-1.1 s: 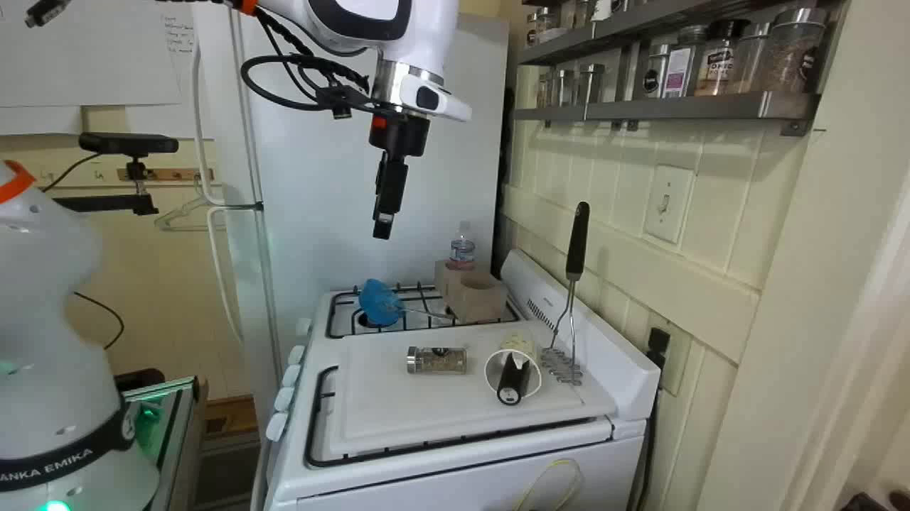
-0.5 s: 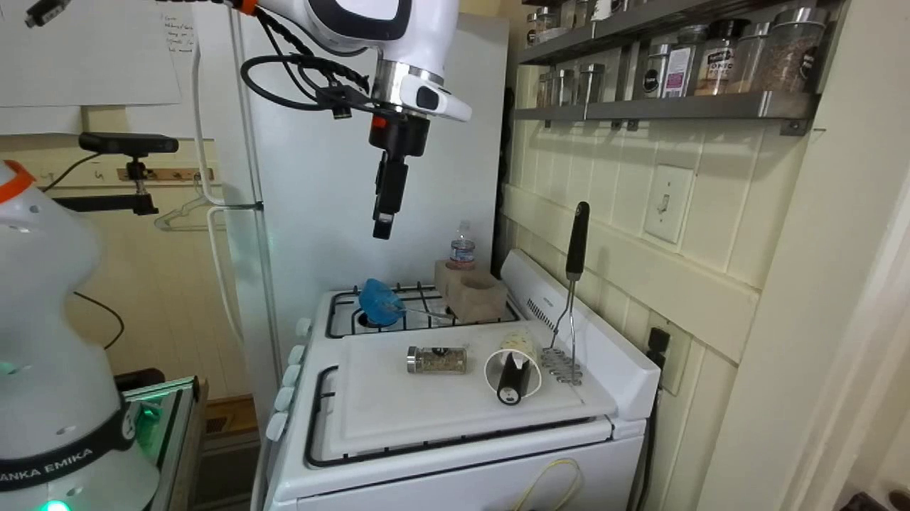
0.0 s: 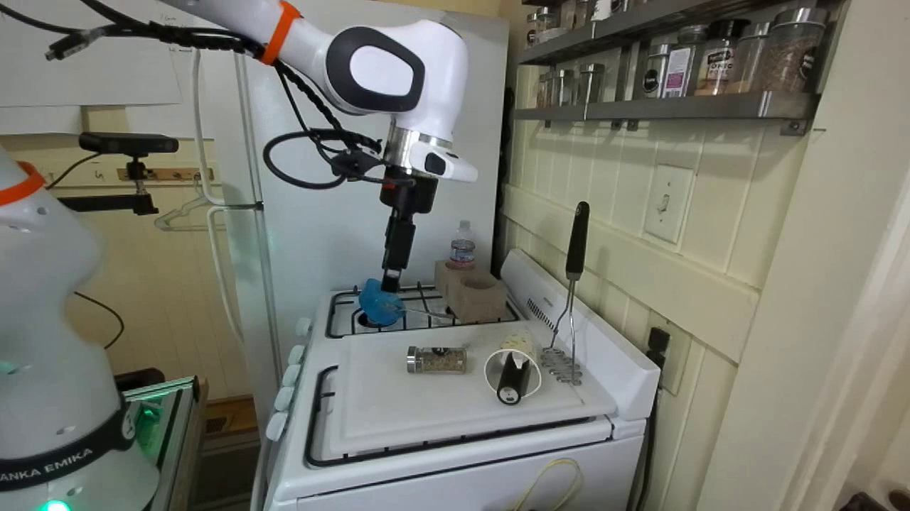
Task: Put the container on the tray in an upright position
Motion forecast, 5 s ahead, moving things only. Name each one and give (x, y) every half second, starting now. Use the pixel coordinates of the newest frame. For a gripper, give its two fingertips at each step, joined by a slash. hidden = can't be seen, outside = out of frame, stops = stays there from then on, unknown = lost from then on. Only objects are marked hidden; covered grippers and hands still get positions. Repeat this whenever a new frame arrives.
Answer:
glass spice jar with metal lid: (437, 361) (437, 361) (437, 361) (437, 361) (437, 361) (437, 361) (437, 361) (437, 360) (441, 351) (443, 323) (445, 289)
gripper: (389, 292)/(388, 272) (407, 309)/(403, 289) (410, 324)/(408, 309) (405, 340)/(409, 324) (416, 338)/(422, 319) (416, 352)/(428, 330) (411, 368)/(422, 346) (419, 374)/(426, 361) (421, 363)/(427, 352) (423, 339)/(430, 324) (429, 289)/(437, 273)

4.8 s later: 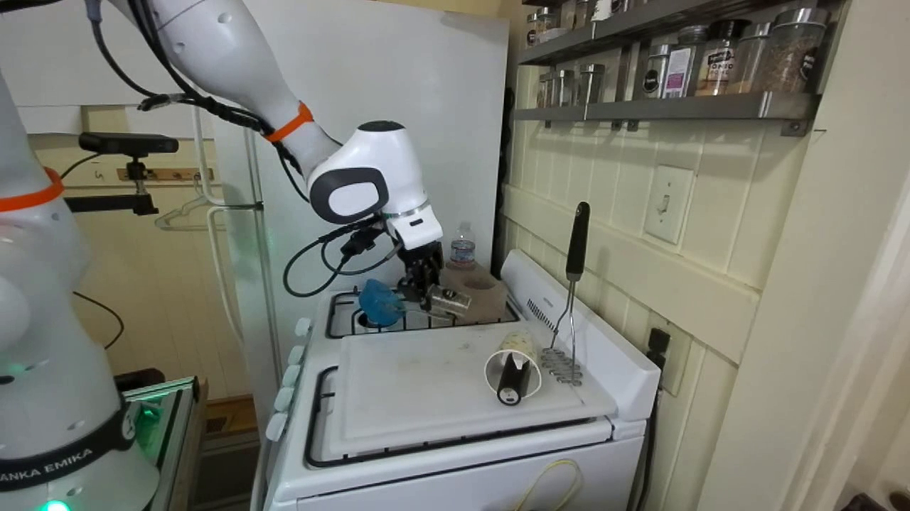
glass spice jar with metal lid: (445, 299) (444, 274) (427, 301) (419, 325) (416, 325) (407, 330) (392, 335) (386, 340) (382, 343) hidden hidden
gripper: (427, 310)/(435, 295) (424, 281)/(434, 265) (403, 305)/(419, 287) (394, 326)/(411, 308) (387, 317)/(407, 301) (383, 315)/(408, 305) (370, 314)/(396, 309) (364, 321)/(390, 317) (362, 319)/(388, 317) (357, 323)/(396, 323) (350, 320)/(400, 320)

